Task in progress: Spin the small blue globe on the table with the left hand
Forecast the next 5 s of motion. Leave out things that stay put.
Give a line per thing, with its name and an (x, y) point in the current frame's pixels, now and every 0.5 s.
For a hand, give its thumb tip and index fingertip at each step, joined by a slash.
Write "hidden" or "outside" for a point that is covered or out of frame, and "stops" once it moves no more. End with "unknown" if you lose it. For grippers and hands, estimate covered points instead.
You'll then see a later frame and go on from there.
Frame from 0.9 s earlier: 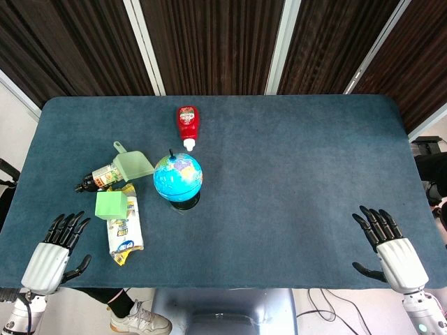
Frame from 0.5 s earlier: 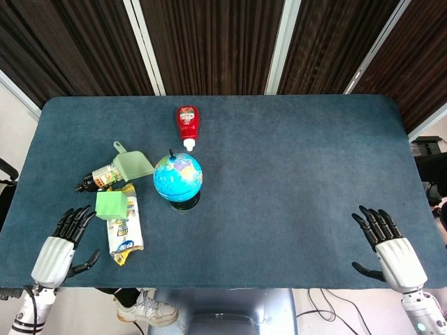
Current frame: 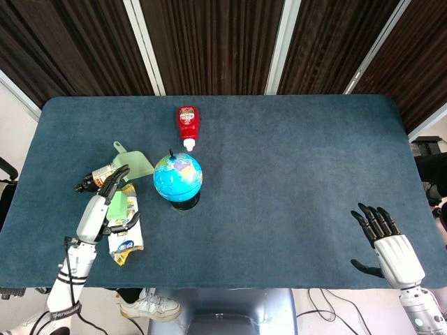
small blue globe: (178, 179) (178, 179) (178, 179) (179, 179) (183, 179) (177, 180) (179, 180) (179, 180) (178, 178) (183, 175) (189, 176)
left hand: (138, 212)/(129, 169) (164, 186)/(152, 144) (171, 180)/(159, 140) (169, 175)/(156, 137) (163, 166)/(152, 132) (158, 164)/(143, 128) (165, 172)/(152, 133) (177, 180)/(166, 140) (176, 176)/(164, 138) (168, 169)/(159, 136) (169, 165)/(157, 130)
right hand: (351, 260)/(351, 211) (353, 258)/(355, 209) (356, 258)/(359, 208) (357, 258)/(361, 207) (358, 257)/(362, 207) (359, 257)/(364, 207) (359, 258)/(362, 208) (361, 258)/(365, 207) (362, 258)/(368, 207) stops

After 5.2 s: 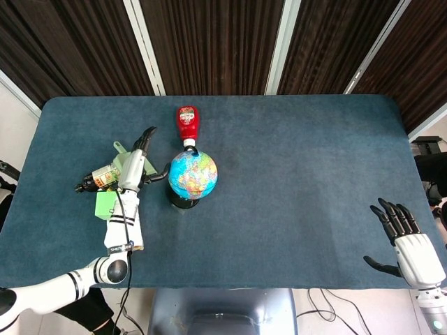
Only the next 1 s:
small blue globe: (191, 177) (177, 180) (178, 179)
left hand: (170, 164)/(156, 128) (156, 164)/(142, 127) (136, 202)/(131, 163)

